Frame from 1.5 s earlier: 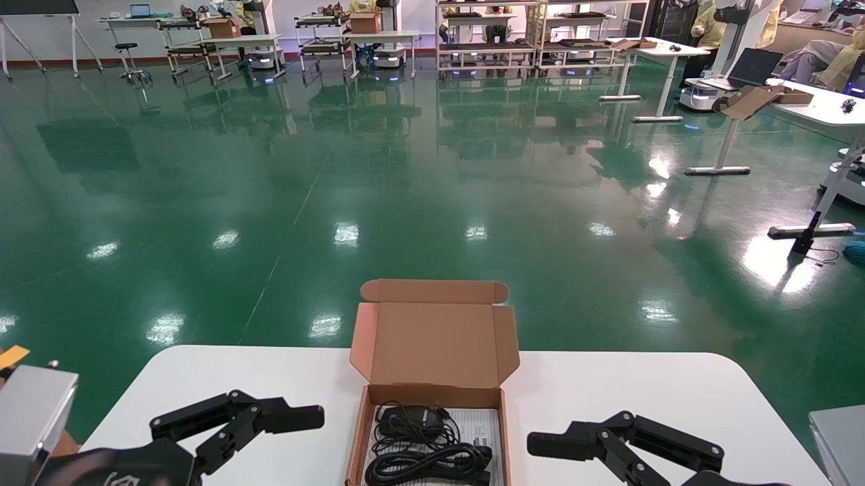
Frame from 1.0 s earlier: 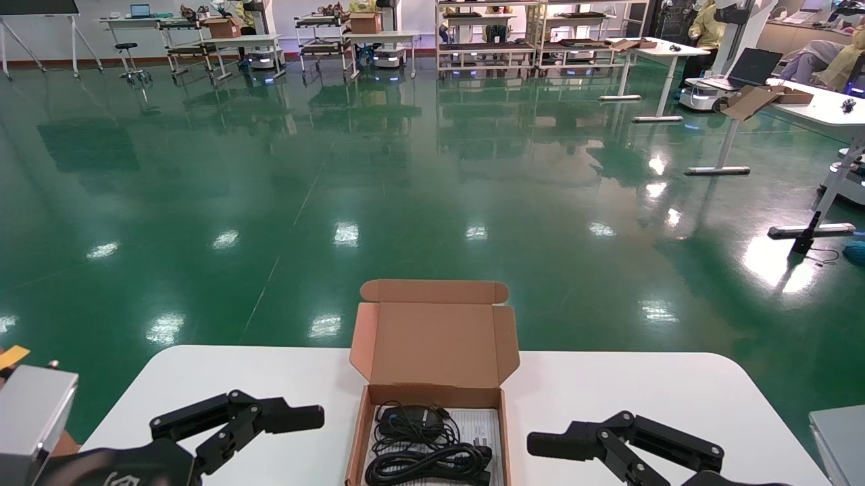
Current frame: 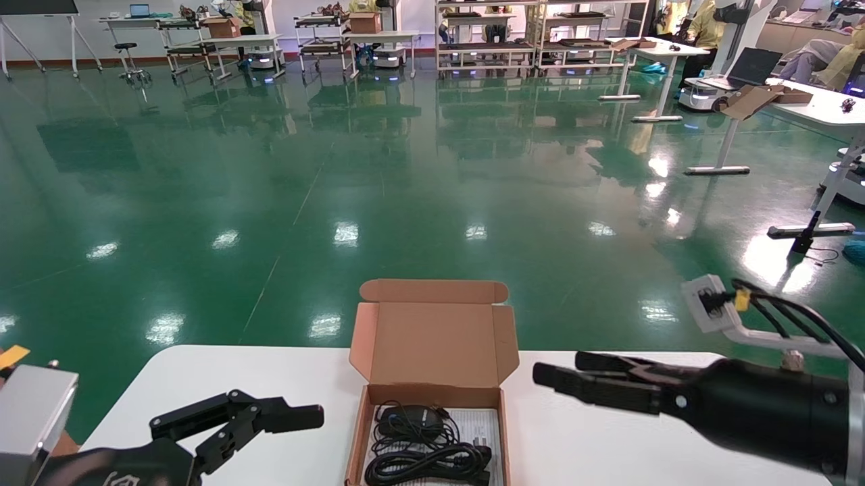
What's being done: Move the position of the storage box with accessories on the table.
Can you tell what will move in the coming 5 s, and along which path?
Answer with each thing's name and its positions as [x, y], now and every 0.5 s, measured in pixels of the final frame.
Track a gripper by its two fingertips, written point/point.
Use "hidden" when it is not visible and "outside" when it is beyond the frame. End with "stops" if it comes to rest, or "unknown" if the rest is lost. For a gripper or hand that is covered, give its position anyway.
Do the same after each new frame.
open cardboard box with cables: [432, 392] [432, 392] [432, 392] [432, 392] [432, 392] [432, 392] [432, 392] [432, 392] [432, 392] [420, 410] [421, 398]
robot's right gripper: [537, 378]/[568, 366] [507, 386]/[544, 379] [471, 370]/[507, 367] [484, 378]/[518, 374] [493, 427]/[530, 418] [491, 462]/[529, 449] [487, 462]/[526, 448] [489, 456]/[527, 444] [492, 464]/[519, 454] [503, 463]/[515, 459] [517, 448]/[520, 447]

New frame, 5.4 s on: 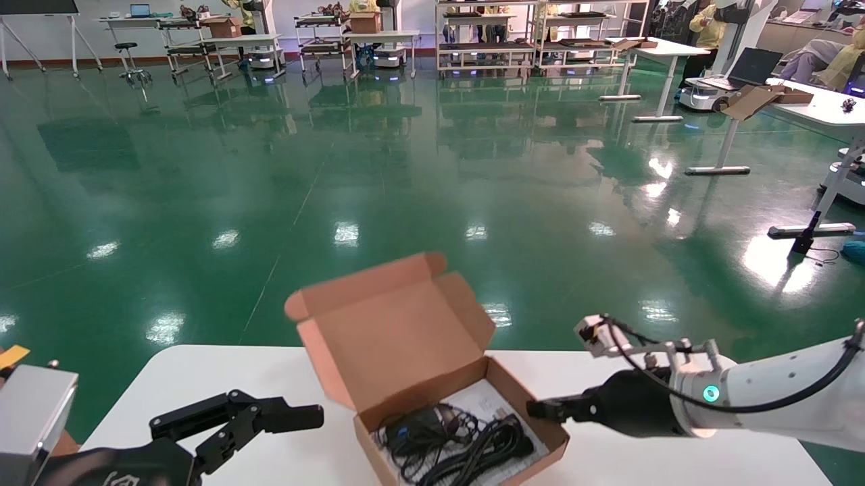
open cardboard box with cables: [426, 382] [480, 312] [568, 277] [626, 303] [685, 329] [743, 355] [748, 380] [727, 390] [714, 392] stops
robot's right gripper: [533, 410]/[535, 409] [585, 348]/[587, 347] [669, 315]/[672, 315] [766, 306]/[769, 305] [849, 343]/[852, 343] outside outside [853, 455]/[856, 455] [833, 459]/[837, 460] [847, 469]/[851, 469] [825, 460]/[829, 460]

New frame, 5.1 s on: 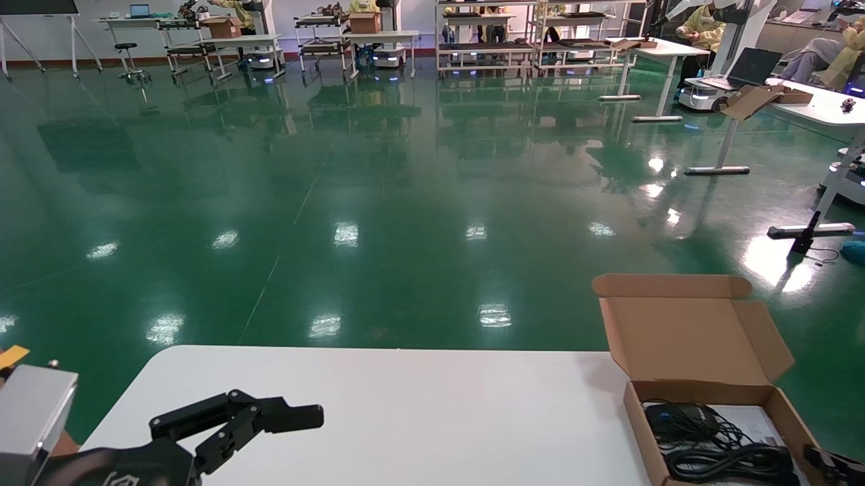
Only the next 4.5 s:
robot's right gripper: [819, 456]/[823, 456] [811, 451]/[815, 451] [810, 440]/[819, 441] [794, 404]/[823, 408] [725, 356]/[763, 359] [687, 324]/[718, 330] [671, 325]/[701, 324] [635, 342]/[660, 323] [599, 391]/[616, 345] outside/[571, 407]

